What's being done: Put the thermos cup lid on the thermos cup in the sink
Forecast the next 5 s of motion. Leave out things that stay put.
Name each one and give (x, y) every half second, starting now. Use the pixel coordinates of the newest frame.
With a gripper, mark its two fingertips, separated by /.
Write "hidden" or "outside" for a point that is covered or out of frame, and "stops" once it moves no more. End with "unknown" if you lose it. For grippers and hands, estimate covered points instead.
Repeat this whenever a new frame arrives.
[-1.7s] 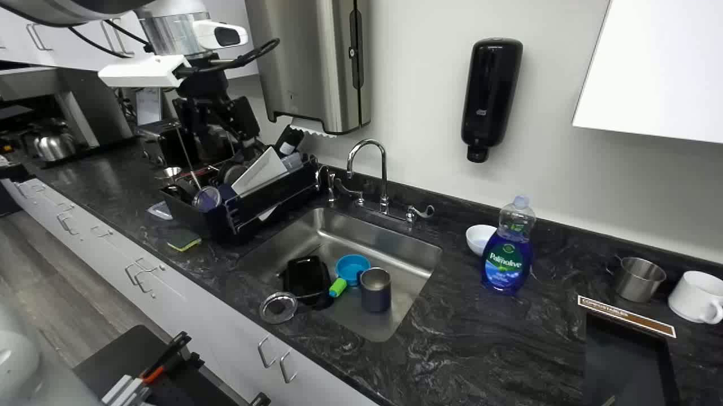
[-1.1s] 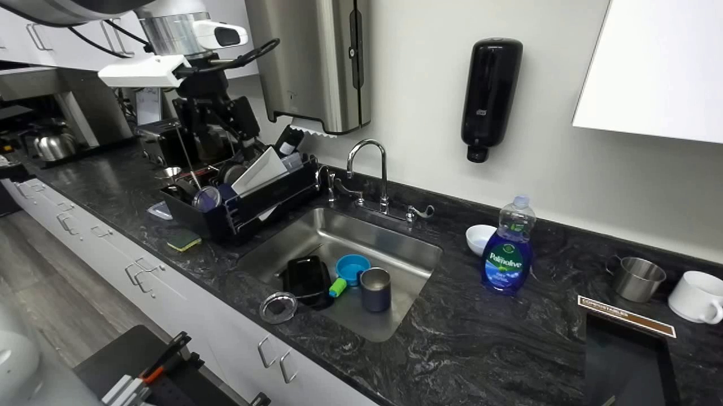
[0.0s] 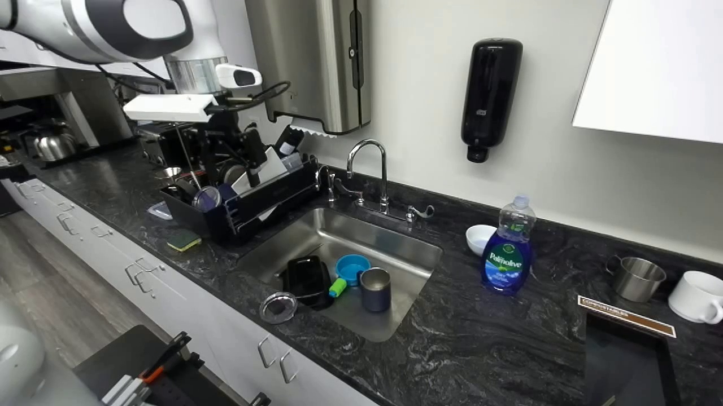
gripper: (256, 182)/(219, 179) (269, 210)/(227, 210) (286, 234)/(243, 236) (298, 259)/(257, 260) (300, 263)/(260, 263) (300, 263)/(260, 263) (300, 263)/(260, 263) (300, 266)/(261, 265) (304, 267)/(265, 269) (308, 272)/(270, 278) (312, 278)/(276, 285)

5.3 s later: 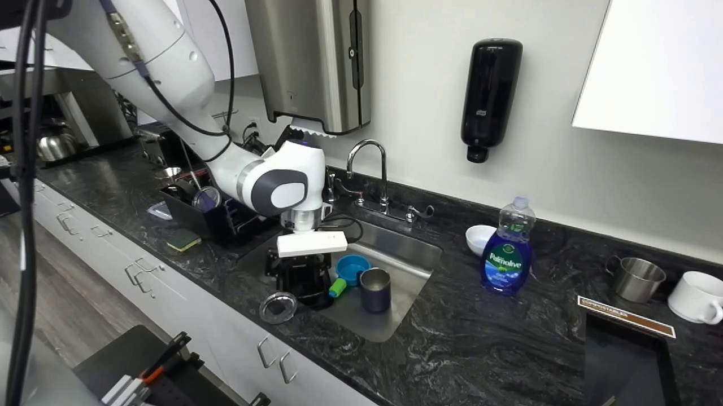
clear round thermos lid: (278, 308) (278, 308) (278, 308) (278, 308) (278, 308) (278, 308) (274, 309) (264, 311) (265, 311) (279, 296) (302, 277)
gripper: (317, 281)/(281, 287) (319, 292)/(285, 296) (312, 298)/(278, 296) (309, 297)/(276, 294) (305, 301)/(272, 298) (303, 302)/(270, 298) (294, 306)/(274, 304) (285, 306)/(282, 306) (285, 306)/(282, 306) (300, 291)/(297, 291) (320, 275)/(317, 274)

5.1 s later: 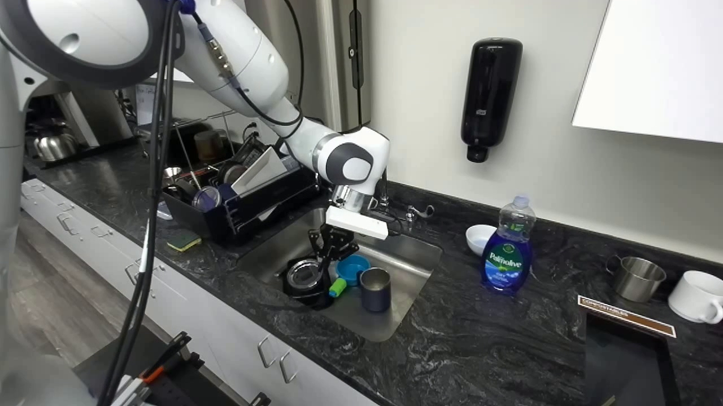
clear round thermos lid: (305, 274) (325, 264) (340, 263) (349, 265) (358, 267) (360, 267) (361, 267) (363, 267) (368, 270) (372, 273) (375, 274)
gripper: (324, 272)/(321, 272) (343, 265)/(340, 264) (356, 265)/(354, 263) (366, 268)/(364, 266) (373, 273)/(371, 271) (374, 273)/(372, 271) (374, 273)/(372, 271) (377, 273)/(375, 271) (386, 276)/(384, 275) stops

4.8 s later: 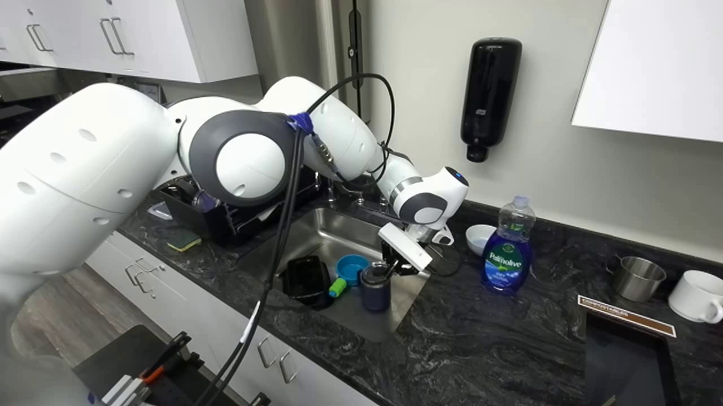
gripper: (389, 278)/(387, 276) (390, 279)/(388, 277) (389, 279)/(387, 277) (394, 284)/(383, 274) (410, 276)/(386, 257) (408, 259)/(386, 248) (389, 262)/(380, 260) (381, 269)/(381, 269) (382, 278)/(382, 278) stops

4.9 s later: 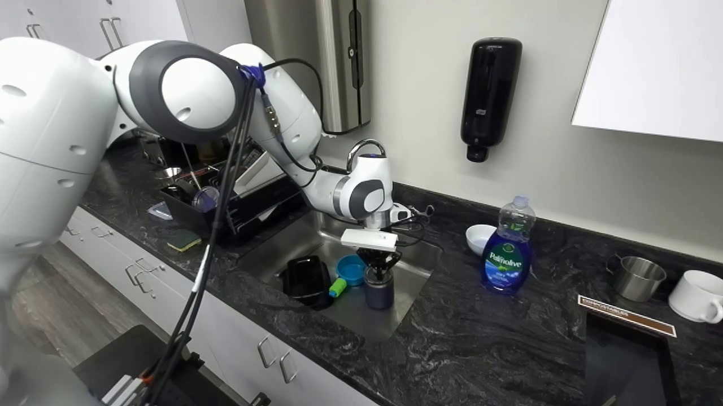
gripper: (382, 279)/(381, 279) (384, 265)/(384, 265) (381, 269)/(381, 269) (380, 273)/(380, 273) (382, 277)/(382, 277) (383, 278)/(382, 278) (385, 276)/(384, 276) (386, 273)/(385, 273) (386, 262)/(385, 262) (375, 247)/(375, 247) (374, 248)/(374, 248)

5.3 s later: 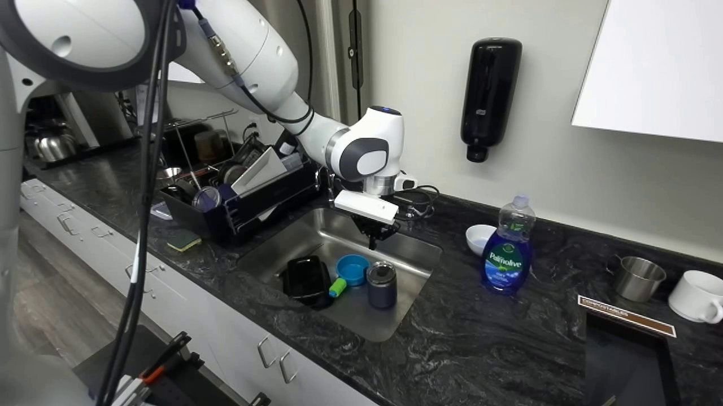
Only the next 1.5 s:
gripper: (374, 248)/(374, 248) (376, 252)/(370, 250) (386, 253)/(364, 247) (396, 251)/(366, 241)

